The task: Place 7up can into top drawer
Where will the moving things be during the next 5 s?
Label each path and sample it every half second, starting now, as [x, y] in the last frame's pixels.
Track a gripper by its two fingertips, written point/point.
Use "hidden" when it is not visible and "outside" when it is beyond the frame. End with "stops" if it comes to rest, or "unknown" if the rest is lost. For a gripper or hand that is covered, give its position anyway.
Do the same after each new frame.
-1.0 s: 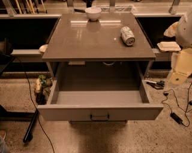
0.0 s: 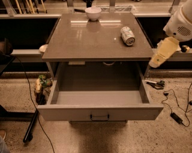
silver 7up can: [128, 36] [128, 36] [128, 36] [128, 36] [128, 36] [128, 36] [128, 36] [128, 36] [128, 36] [128, 35] [126, 31]
robot gripper: [152, 65]/[164, 29] [144, 58]/[159, 27] [136, 51]/[153, 25] [124, 44]/[143, 22] [119, 42]/[138, 21] [116, 40]/[135, 21] [117, 40]/[135, 23] [118, 40]/[136, 24] [119, 40]/[135, 27] [122, 39]/[132, 31] [123, 36]/[131, 29]

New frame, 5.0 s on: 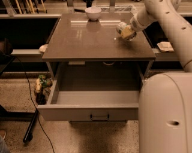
silver 7up can: [126, 31] [124, 28] [122, 31] [122, 32] [123, 35] [124, 47] [121, 66] [121, 70] [120, 75] [116, 82] [112, 86]
robot gripper: [123, 36]/[131, 29] [122, 36]/[130, 26] [123, 39]/[130, 27] [123, 40]/[129, 28] [124, 43]/[130, 30] [124, 56]/[131, 43] [121, 74]/[128, 62] [120, 79]/[127, 67] [119, 83]/[126, 71] [115, 89]/[122, 79] [111, 92]/[117, 83]

